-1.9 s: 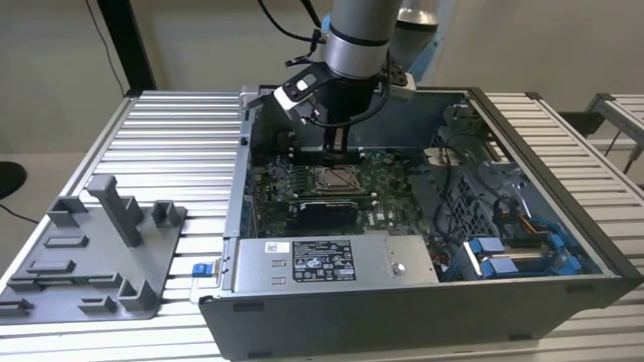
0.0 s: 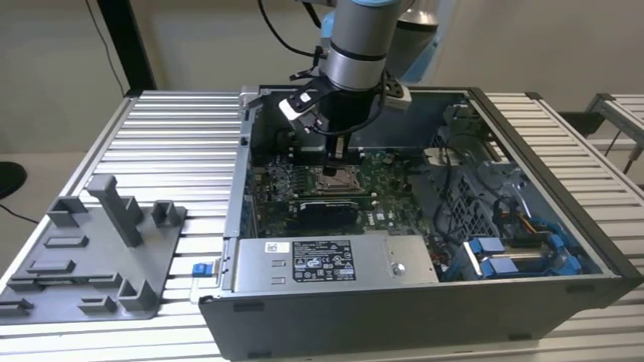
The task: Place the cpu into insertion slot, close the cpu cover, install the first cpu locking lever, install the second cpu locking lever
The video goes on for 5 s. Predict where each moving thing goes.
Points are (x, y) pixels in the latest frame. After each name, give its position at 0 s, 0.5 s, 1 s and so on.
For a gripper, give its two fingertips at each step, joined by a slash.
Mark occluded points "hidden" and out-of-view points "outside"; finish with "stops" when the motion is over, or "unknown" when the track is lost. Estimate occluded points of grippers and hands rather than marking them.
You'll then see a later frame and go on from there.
gripper: (328, 176)/(328, 176) (324, 178)/(324, 178) (319, 182)/(319, 182) (314, 185)/(314, 185) (311, 188)/(311, 188) stops

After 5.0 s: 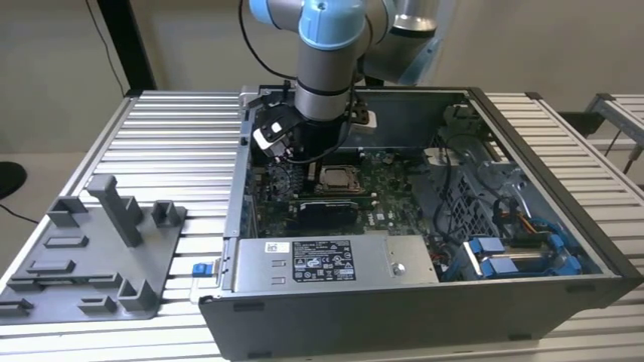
metal cpu locking lever: (336, 192) (336, 192) (336, 193) (336, 193) (336, 193) (336, 193) (336, 193) (337, 191) (338, 187) (340, 184) (341, 180)
gripper: (308, 192)/(308, 192) (307, 193)/(307, 193) (308, 196)/(308, 196) (308, 196)/(308, 196) (307, 197)/(307, 197) (307, 196)/(307, 196) (307, 195)/(307, 195) (305, 193)/(305, 193) (304, 193)/(304, 193) (303, 187)/(303, 187) (304, 179)/(304, 179)

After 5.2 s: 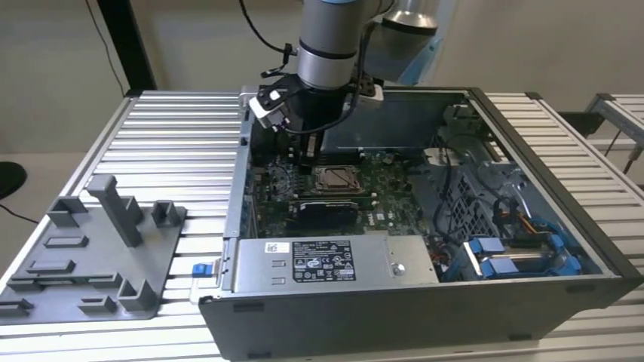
gripper: (305, 175)/(305, 175) (308, 167)/(308, 167) (314, 167)/(314, 167) (329, 167)/(329, 167) (337, 169)/(337, 169) stops

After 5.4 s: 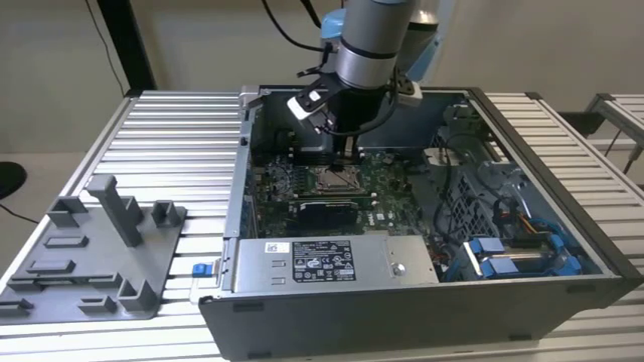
gripper: (335, 171)/(335, 171) (332, 174)/(332, 174) (328, 177)/(328, 177) (320, 180)/(320, 180) (314, 184)/(314, 184) (313, 187)/(313, 187) stops

